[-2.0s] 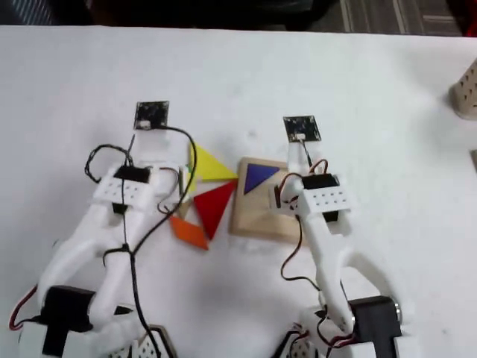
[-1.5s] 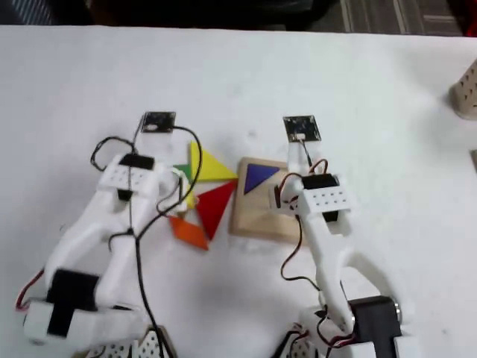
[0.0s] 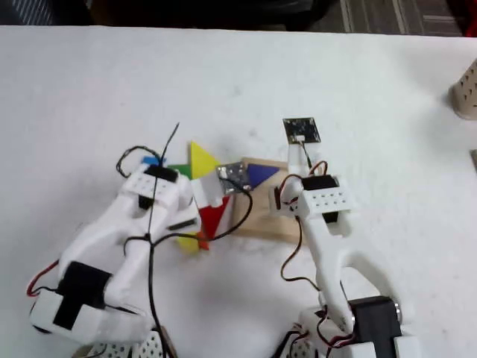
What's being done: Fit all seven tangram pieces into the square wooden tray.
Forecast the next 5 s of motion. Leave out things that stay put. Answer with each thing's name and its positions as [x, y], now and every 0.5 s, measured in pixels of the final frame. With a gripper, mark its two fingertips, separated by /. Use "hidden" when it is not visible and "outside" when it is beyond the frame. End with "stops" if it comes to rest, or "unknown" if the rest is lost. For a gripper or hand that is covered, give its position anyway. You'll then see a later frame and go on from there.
orange parallelogram: [190, 233] [195, 231] [199, 229] [203, 227] [197, 216] [228, 208] [260, 209] [266, 212] stops
large red triangle: [213, 206] [216, 206] [220, 207] [223, 207] [223, 201] [224, 201] [224, 201] hidden [224, 201] stops
left gripper: [188, 216]/[194, 251] [190, 217]/[193, 249] [192, 218]/[192, 248] [195, 219]/[192, 245] [191, 210]/[198, 234] [218, 207]/[224, 237] [250, 206]/[260, 233] [251, 204]/[264, 226] [212, 188]/[230, 202] [161, 165]/[182, 167] [151, 160]/[173, 160]
right gripper: [298, 199]/[289, 201] [298, 199]/[289, 201] [298, 199]/[289, 201] [299, 199]/[290, 201] [305, 199]/[296, 199] [323, 198]/[314, 197] [338, 201]/[329, 198] [338, 201]/[329, 198] [332, 201]/[323, 200] [302, 205]/[294, 205] [286, 213]/[278, 214]

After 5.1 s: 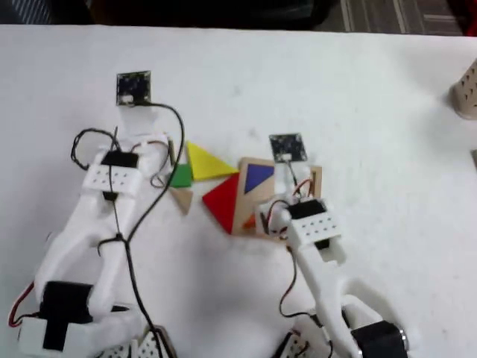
orange parallelogram: [265, 212] [265, 213] [261, 210] [264, 203] [265, 201] [264, 201] [261, 200] [256, 201] [252, 203] stops
right gripper: [284, 215]/[275, 216] [270, 225]/[261, 227] [281, 220]/[272, 222] [295, 209]/[286, 209] [296, 203]/[288, 203] [289, 203]/[280, 203] [282, 203]/[273, 203] [279, 202]/[270, 202] [279, 201]/[271, 201] [281, 207]/[272, 208] [294, 204]/[285, 204]

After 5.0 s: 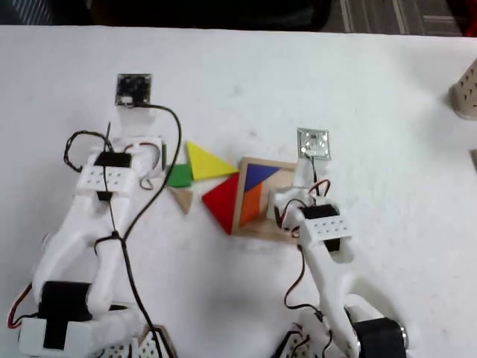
small blue triangle: hidden hidden hidden hidden [145, 169] [148, 174] [153, 174] [155, 173] [156, 169] [158, 161] [189, 155]
left gripper: [145, 163]/[167, 165] [139, 163]/[160, 174] [139, 156]/[158, 172] [139, 157]/[154, 174] [139, 160]/[157, 173] [141, 169]/[161, 179] [144, 172]/[165, 179] [145, 172]/[166, 177] [146, 167]/[167, 173] [148, 159]/[170, 164] [181, 149]/[201, 155]
right gripper: [294, 204]/[285, 204] [294, 205]/[285, 205] [294, 205]/[285, 205] [294, 207]/[285, 207] [294, 207]/[285, 207] [294, 207]/[285, 207] [294, 207]/[285, 207] [294, 207]/[285, 207] [294, 207]/[285, 207] [294, 207]/[285, 207] [339, 200]/[330, 198]

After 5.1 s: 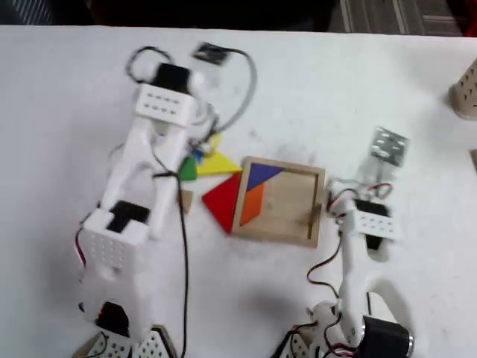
small blue triangle: [197, 154] [280, 199] [288, 214] [292, 216] [294, 212] [294, 211] [295, 207] [294, 203] [293, 198] [293, 190] [287, 185]
left gripper: [189, 147]/[209, 153] [273, 189]/[294, 202] [281, 205]/[302, 220] [251, 190]/[274, 205] [203, 164]/[227, 176] [180, 169]/[203, 181] stops
right gripper: [350, 198]/[341, 195] [377, 210]/[370, 205] [377, 210]/[369, 205] [366, 210]/[359, 205] [345, 212]/[336, 209] [303, 225]/[294, 224] [308, 225]/[299, 223] [311, 220]/[302, 218] [313, 210]/[304, 208] [320, 190]/[311, 188] [308, 182]/[299, 180]

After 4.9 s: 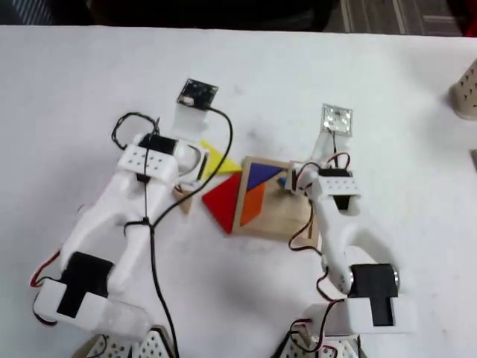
small blue triangle: [288, 185] [283, 187] [278, 188] [274, 189] hidden hidden hidden hidden [282, 200] [281, 198] [271, 195]
right gripper: [309, 181]/[300, 179] [301, 187]/[292, 186] [292, 194]/[283, 194] [285, 198]/[276, 199] [293, 191]/[284, 191] [307, 182]/[298, 180] [305, 175]/[296, 173] [299, 178]/[290, 177] [305, 192]/[296, 192] [305, 197]/[297, 197] [294, 189]/[285, 189]

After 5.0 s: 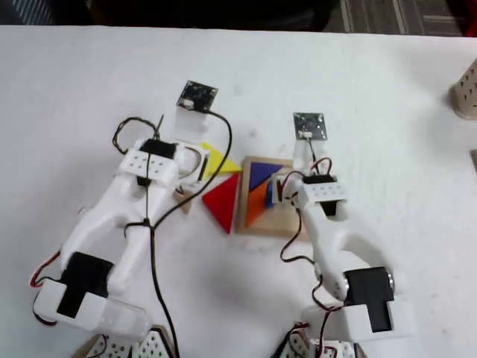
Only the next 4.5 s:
left gripper: [182, 169]/[204, 181] [182, 169]/[204, 181] [181, 168]/[203, 181] [176, 169]/[198, 180] [165, 175]/[191, 182] [165, 187]/[207, 193] [165, 188]/[203, 192] [164, 189]/[198, 196] [167, 188]/[191, 199] [172, 190]/[197, 203]
right gripper: [294, 189]/[285, 189] [300, 191]/[291, 191] [299, 198]/[290, 197] [299, 198]/[290, 198] [313, 196]/[304, 195] stops

